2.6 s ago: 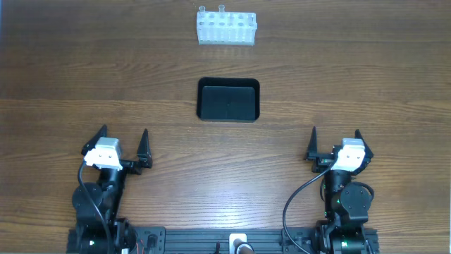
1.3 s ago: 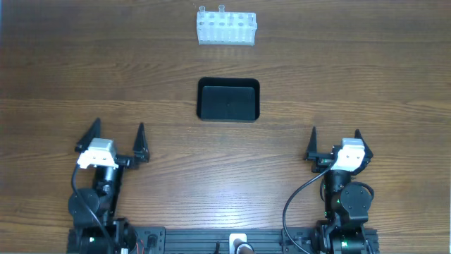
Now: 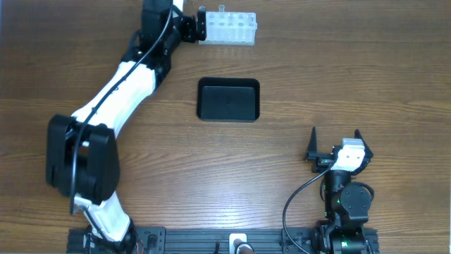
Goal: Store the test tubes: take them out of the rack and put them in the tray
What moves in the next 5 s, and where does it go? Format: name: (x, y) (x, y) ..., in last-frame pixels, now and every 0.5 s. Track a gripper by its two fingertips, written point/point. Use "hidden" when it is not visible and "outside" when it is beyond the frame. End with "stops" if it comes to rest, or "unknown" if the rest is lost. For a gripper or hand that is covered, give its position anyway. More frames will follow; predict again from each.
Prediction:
robot's left gripper: (170, 4)/(205, 9) (182, 2)/(215, 6) (184, 5)/(213, 5) (190, 3)/(215, 3) (193, 5)/(210, 4) (196, 6)/(208, 5) (200, 6)/(208, 6) (201, 6)/(207, 6) (203, 6)/(206, 6) (203, 7)/(206, 7) outside

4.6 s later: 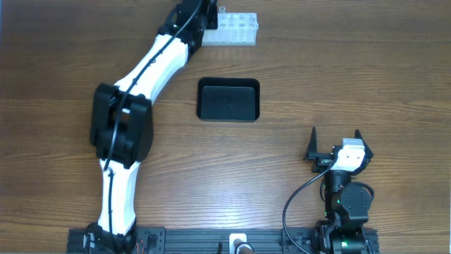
clear test tube: hidden hidden (214, 80) (212, 91) (211, 101) stops
robot's left gripper: (202, 2)/(205, 2) outside (212, 56)/(216, 56) (213, 75)/(217, 75) (211, 83)/(215, 83) (210, 87)/(215, 88) (209, 63)/(221, 63) outside outside (219, 5)/(232, 8) outside/(234, 0)

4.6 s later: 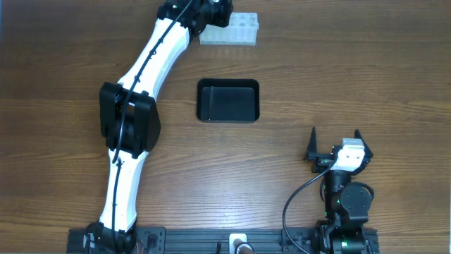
clear test tube: hidden hidden hidden hidden hidden hidden (209, 51) (217, 79) (221, 95) (221, 100) (222, 103)
robot's left gripper: (219, 4)/(233, 6) (220, 2)/(233, 4) (219, 4)/(232, 6) (221, 6)/(230, 8) (224, 7)/(227, 7) outside (203, 0)/(208, 0) (219, 65)/(223, 65) (219, 79)/(223, 79) (220, 81)/(224, 80) (219, 86)/(224, 85)

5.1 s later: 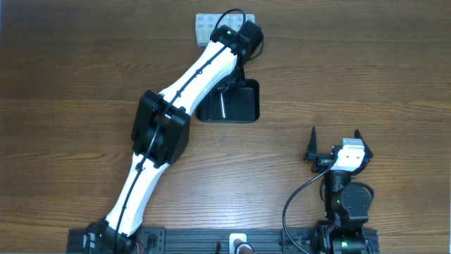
robot's left gripper: (219, 86)/(224, 86) (211, 62)/(224, 59) outside (83, 57)/(125, 52) (92, 121)/(132, 121) (96, 125)/(135, 126) stops
robot's right gripper: (316, 128)/(355, 131) (316, 128)/(355, 131) (316, 128)/(355, 131) (316, 128)/(355, 131) (316, 128)/(355, 131) (316, 128)/(355, 131) (316, 128)/(355, 131) (316, 128)/(355, 131) (316, 128)/(355, 131) (318, 125)/(358, 129) (319, 91)/(360, 94)

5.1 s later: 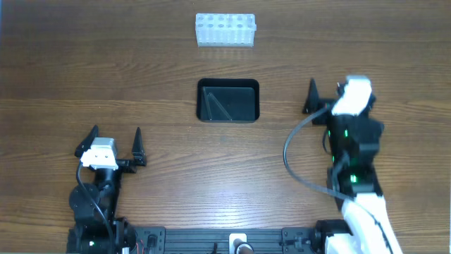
robot's right gripper: (314, 80)/(354, 81) (259, 35)/(294, 31) (205, 27)/(239, 22) (207, 24)/(240, 25) (209, 19)/(241, 21) (209, 19)/(241, 21) (215, 19)/(237, 20) (220, 18)/(241, 19) (222, 20)/(241, 21) (226, 19)/(239, 20) (228, 19)/(237, 19)

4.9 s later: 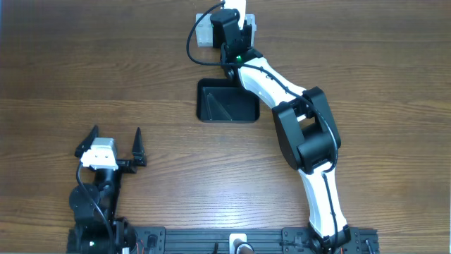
clear test tube: hidden hidden hidden hidden hidden (237, 72) (233, 100) (232, 105) stops
robot's right gripper: (228, 19)/(237, 19) (229, 19)/(235, 19) (230, 19)/(235, 19) (232, 10)/(236, 10) outside (234, 54)/(238, 54) (232, 75)/(236, 75) (235, 74)/(242, 74) (244, 32)/(257, 31) (242, 16)/(263, 13) (244, 17)/(264, 15)

